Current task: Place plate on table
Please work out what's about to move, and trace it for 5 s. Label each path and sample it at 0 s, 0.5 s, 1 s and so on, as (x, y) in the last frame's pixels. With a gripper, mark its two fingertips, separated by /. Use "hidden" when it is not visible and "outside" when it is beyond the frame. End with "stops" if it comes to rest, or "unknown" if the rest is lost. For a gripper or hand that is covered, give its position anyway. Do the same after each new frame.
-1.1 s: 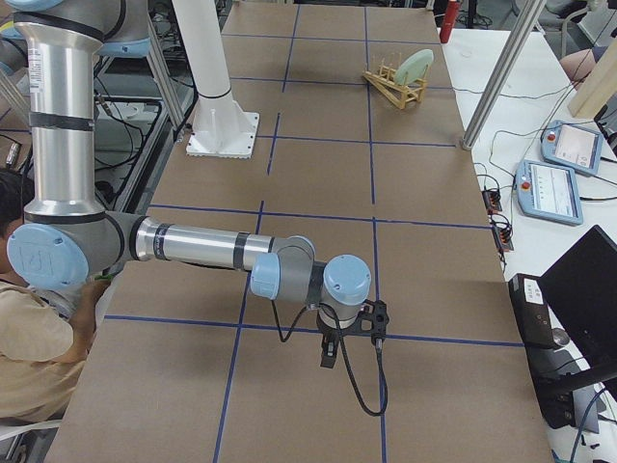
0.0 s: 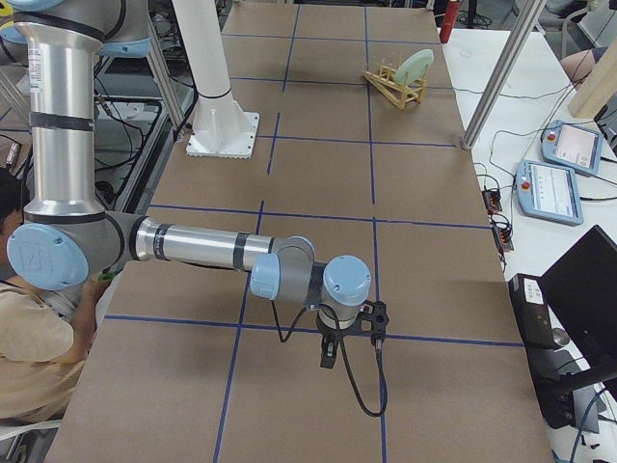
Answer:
pale green plate: (414, 68) (414, 68) (414, 68) (414, 68) (414, 68) (415, 66) (416, 63) (420, 36) (394, 45) (358, 70) (332, 91)
right gripper: outside outside outside (421, 42)/(435, 33) (419, 50)/(434, 44) (422, 49)/(431, 44) (425, 46)/(428, 43) (429, 18)/(432, 15) (407, 30)/(407, 27) (375, 63)/(373, 59) (349, 94)/(348, 89)

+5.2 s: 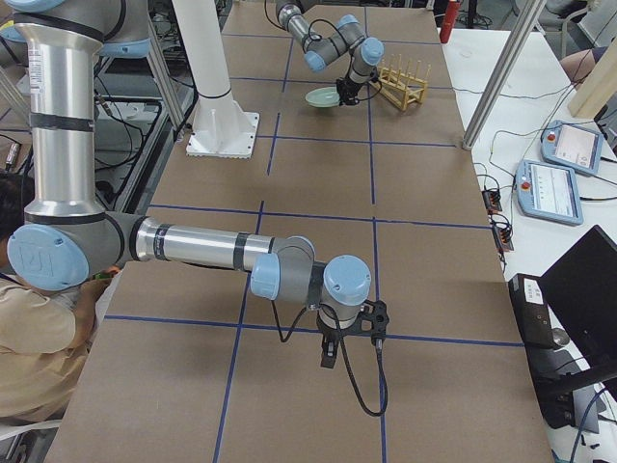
right gripper: (340, 104)/(339, 99) (352, 100)/(347, 93) (364, 96)/(355, 86) (375, 93)/(363, 79) outside outside outside outside outside outside outside

